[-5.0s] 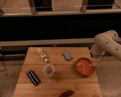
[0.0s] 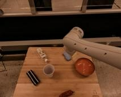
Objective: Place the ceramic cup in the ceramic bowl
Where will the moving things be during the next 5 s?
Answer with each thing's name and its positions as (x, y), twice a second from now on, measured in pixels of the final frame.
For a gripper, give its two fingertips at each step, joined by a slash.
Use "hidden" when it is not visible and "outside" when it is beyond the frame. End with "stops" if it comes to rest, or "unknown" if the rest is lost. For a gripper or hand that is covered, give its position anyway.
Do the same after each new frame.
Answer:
robot's right gripper: (73, 63)/(63, 53) (70, 63)/(58, 53) (67, 63)/(55, 55) (64, 63)/(51, 56) (62, 64)/(49, 58) (61, 65)/(47, 59) (61, 66)/(47, 61) (61, 67)/(47, 63) (62, 72)/(49, 68) (63, 76)/(49, 72) (62, 76)/(48, 74)

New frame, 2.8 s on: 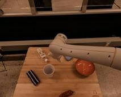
translucent white cup: (49, 71) (49, 71) (49, 71) (49, 71) (49, 71) (51, 70) (54, 69) (57, 67) (61, 66) (64, 65) (67, 63)
robot's right gripper: (60, 66)/(47, 60) (61, 67)/(48, 62) (62, 69)/(48, 65) (63, 75)/(49, 71) (63, 76)/(49, 74) (60, 76)/(49, 75) (56, 76)/(53, 76) (59, 72)/(57, 71) (63, 69)/(61, 69) (69, 67)/(67, 66) (75, 65)/(73, 64)

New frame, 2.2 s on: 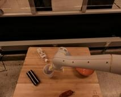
translucent white cup: (49, 71) (52, 70) (55, 68) (59, 67) (62, 66) (65, 64) (68, 63) (71, 62) (75, 60) (78, 59) (81, 58)
robot's right gripper: (62, 76)/(48, 74) (58, 76)/(51, 76) (57, 75)/(55, 75) (59, 71)/(57, 71) (66, 68)/(64, 68) (73, 66)/(71, 65) (77, 65)/(75, 64) (80, 64)/(78, 63) (82, 64)/(80, 63) (84, 64)/(82, 63) (85, 64)/(84, 63)

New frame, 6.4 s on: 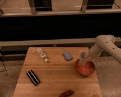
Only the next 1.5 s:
translucent white cup: (83, 58) (84, 61) (85, 65) (86, 65)
robot's right gripper: (89, 65)/(86, 63) (93, 67)/(82, 61) (94, 67)/(82, 60) (96, 66)/(83, 59)

